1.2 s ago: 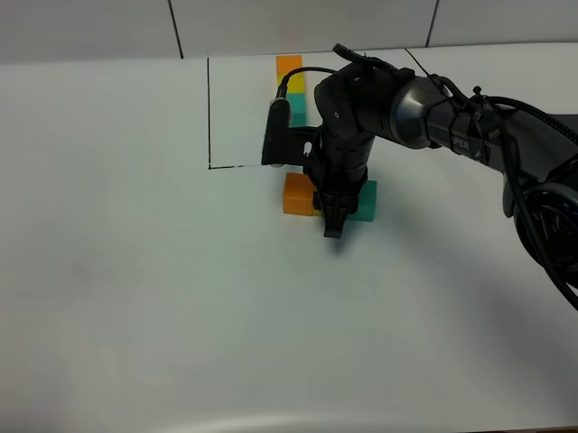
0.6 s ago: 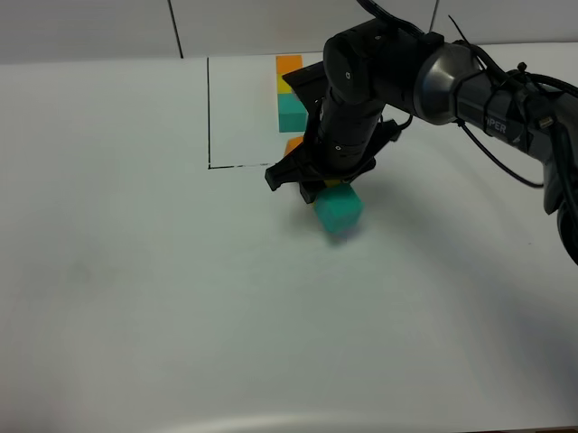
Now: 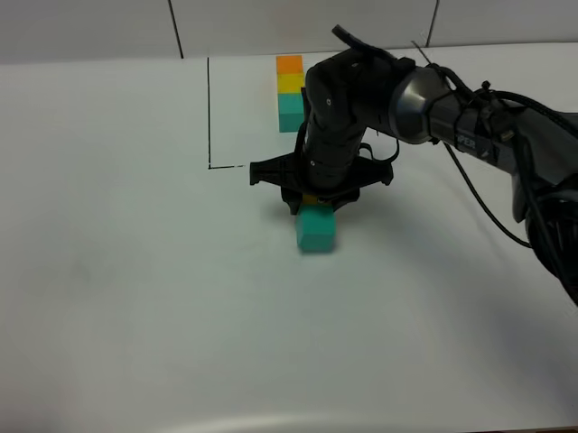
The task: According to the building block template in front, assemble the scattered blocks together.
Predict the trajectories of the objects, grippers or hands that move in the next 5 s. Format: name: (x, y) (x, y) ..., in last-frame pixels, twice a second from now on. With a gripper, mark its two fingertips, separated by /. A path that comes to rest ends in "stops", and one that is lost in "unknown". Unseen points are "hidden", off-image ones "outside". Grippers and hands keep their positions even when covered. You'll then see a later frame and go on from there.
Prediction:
yellow block: (316, 199) (320, 211) stops
teal block: (316, 228) (322, 238) stops
black robot gripper: (295, 213)/(335, 210) (301, 224)/(340, 221) (303, 229)/(341, 225) (283, 223)/(356, 213) (376, 161)/(429, 155) (473, 101)/(499, 100) outside outside outside outside outside

